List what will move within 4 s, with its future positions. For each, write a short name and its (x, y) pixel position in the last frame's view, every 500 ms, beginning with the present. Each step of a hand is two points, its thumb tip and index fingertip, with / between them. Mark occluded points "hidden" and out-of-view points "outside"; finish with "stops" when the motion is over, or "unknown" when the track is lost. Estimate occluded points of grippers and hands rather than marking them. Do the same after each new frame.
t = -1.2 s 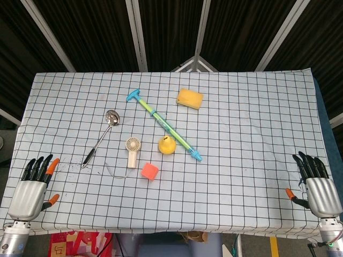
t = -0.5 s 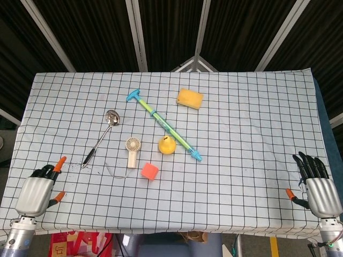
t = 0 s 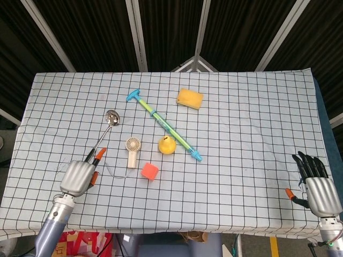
left robot hand: (97, 172)/(105, 149) (121, 172)/(131, 150) (126, 172)/(135, 151) (126, 172)/(133, 152) (125, 172)/(132, 152) (126, 172)/(133, 152) (125, 173)/(133, 152) (120, 171)/(127, 149) (104, 172)/(108, 139)

